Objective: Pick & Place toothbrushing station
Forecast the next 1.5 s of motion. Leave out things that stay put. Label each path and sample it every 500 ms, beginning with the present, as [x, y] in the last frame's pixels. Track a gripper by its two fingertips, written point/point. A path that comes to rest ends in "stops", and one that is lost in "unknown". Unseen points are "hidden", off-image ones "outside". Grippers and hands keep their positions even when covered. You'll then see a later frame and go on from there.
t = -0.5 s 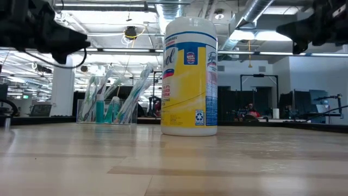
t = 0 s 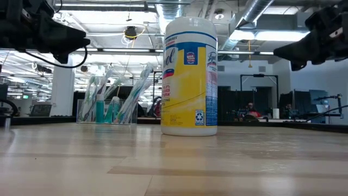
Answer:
robot's left gripper: [90, 43]/[86, 37] [91, 48]/[88, 43] [92, 55]/[89, 50] [93, 59]/[89, 54]

